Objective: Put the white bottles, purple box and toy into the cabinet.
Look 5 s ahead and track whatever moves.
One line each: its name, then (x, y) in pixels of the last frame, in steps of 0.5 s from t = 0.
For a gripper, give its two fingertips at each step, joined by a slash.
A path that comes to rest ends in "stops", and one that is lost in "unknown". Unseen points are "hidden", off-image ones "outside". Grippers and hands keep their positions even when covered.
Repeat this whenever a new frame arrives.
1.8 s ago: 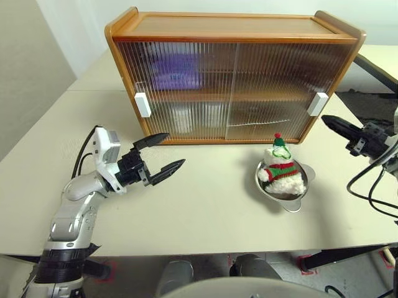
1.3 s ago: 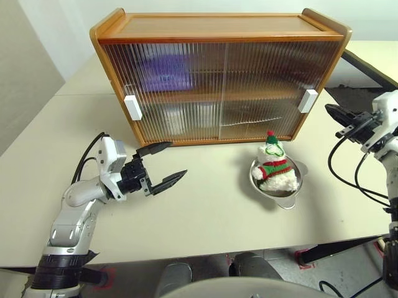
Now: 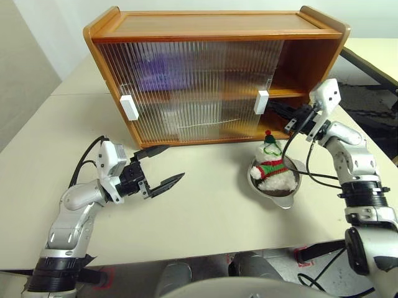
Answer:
ribbed glass sliding door with white handle: (223, 87) (205, 88) (195, 88) (190, 88) stops
white plush toy with green hat and sweater: (274, 166) (276, 167) (280, 167) (278, 166) (276, 165) (277, 166) (280, 165) (281, 138) (281, 87) (281, 67) (270, 66)
left gripper: (170, 146)/(185, 173) (171, 146)/(185, 173) (172, 146)/(186, 174) (168, 138)/(184, 165) (166, 130)/(183, 155) stops
right gripper: (269, 101)/(267, 104) (267, 102)/(264, 108) (275, 104)/(269, 114) (298, 125)/(286, 140) (299, 149)/(283, 164) (285, 154)/(272, 164) (285, 155)/(275, 161) (286, 129)/(278, 133) (287, 79)/(281, 83) (289, 59)/(283, 62) (288, 53)/(278, 58)

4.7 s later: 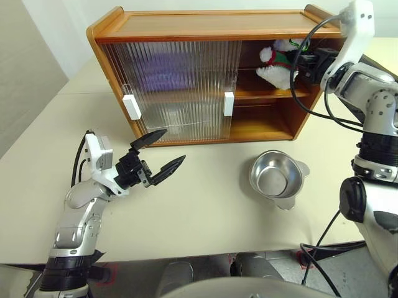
ribbed glass sliding door with white handle: (185, 88) (187, 88) (195, 88) (194, 88) (193, 88) (193, 88) (191, 89) (191, 89) (191, 89) stops
white plush toy with green hat and sweater: (280, 63) (263, 67) (268, 72) (265, 74) (264, 74) (264, 74) (263, 74) stops
steel bowl with two tab handles: (277, 176) (278, 177) (284, 179) (281, 178) (280, 177) (279, 175) (275, 173) (271, 150) (267, 131) (264, 121) (265, 117)
right gripper: (289, 54)/(283, 57) (288, 53)/(275, 59) (298, 85)/(284, 96) (310, 142)/(307, 146) (307, 158)/(314, 166) (301, 166)/(306, 172) (295, 161)/(300, 166) (294, 137)/(297, 142) (290, 123)/(292, 128) (288, 115)/(288, 120) (288, 114)/(288, 119)

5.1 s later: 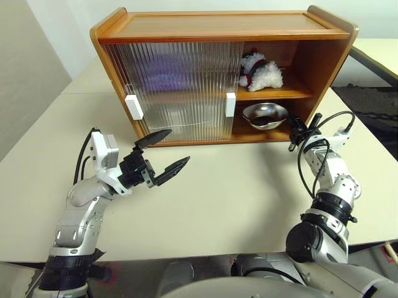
ribbed glass sliding door with white handle: (188, 89) (188, 89) (189, 89) (187, 89) (188, 89) (191, 88) (203, 88) (219, 88) (234, 88) (252, 88) (270, 87)
steel bowl with two tab handles: (265, 116) (254, 117) (252, 119) (250, 119) (251, 119) (253, 119) (253, 118) (253, 118) (252, 118) (251, 118) (248, 117)
right gripper: (289, 114)/(288, 119) (275, 115)/(275, 119) (277, 109)/(276, 125) (253, 135)/(248, 141) (231, 131)/(228, 133) (224, 110)/(222, 112) (231, 98)/(229, 100) (246, 96)/(243, 98) (261, 97)/(258, 98) (279, 98)/(276, 100) (297, 99)/(295, 101)

